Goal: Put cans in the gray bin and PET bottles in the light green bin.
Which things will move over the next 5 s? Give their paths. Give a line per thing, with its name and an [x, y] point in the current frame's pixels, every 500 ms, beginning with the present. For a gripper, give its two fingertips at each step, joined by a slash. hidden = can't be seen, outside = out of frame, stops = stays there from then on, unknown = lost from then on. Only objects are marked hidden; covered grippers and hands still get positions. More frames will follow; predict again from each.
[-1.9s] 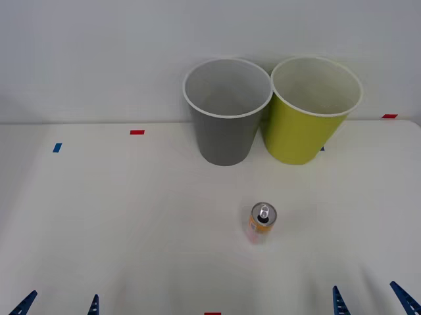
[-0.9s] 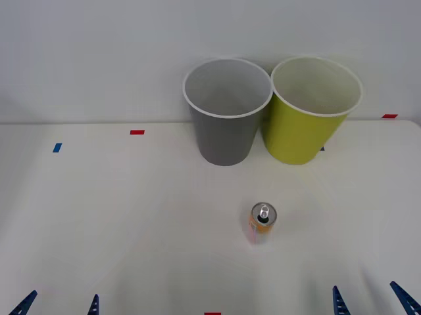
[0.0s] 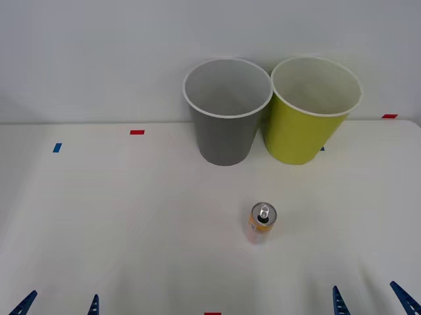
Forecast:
orange and pink can: [261, 223] [261, 223] [261, 223] [261, 223] [261, 223] [261, 223] [261, 223] [261, 223] [263, 220] [265, 217] [258, 191]
robot's right gripper: [338, 289]/[391, 284] [338, 289]/[391, 284] [317, 288]/[366, 278] [293, 286]/[338, 265] [268, 260]/[309, 238] [251, 242]/[290, 220] [240, 226]/[278, 205] [240, 221]/[274, 202] [255, 212]/[260, 210] [256, 205]/[259, 204] [248, 176]/[251, 175]

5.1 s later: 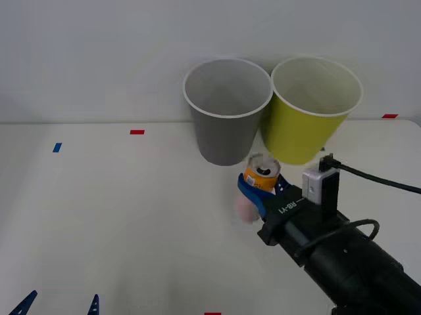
orange and pink can: [257, 188] [249, 134] [250, 98] [249, 69] [246, 45] [241, 45] [234, 74] [227, 103] [226, 122] [227, 131] [225, 132]
robot's right gripper: [247, 171]/[250, 170] [240, 115]/[243, 114] [239, 78]/[242, 78] [247, 42]/[249, 42] [246, 12]/[248, 12] [232, 13]/[234, 13] [226, 15]/[228, 15] [212, 17]/[235, 16] [206, 15]/[260, 11] [278, 86]/[330, 80] [366, 134]/[419, 140]

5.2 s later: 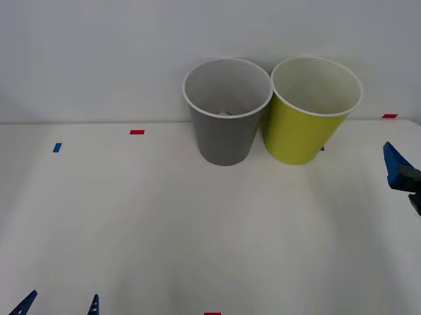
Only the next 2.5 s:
robot's right gripper: [392, 145]/outside [409, 161]/outside [383, 232]/outside [363, 284]/outside [358, 298]/[417, 299] [357, 299]/[415, 300]

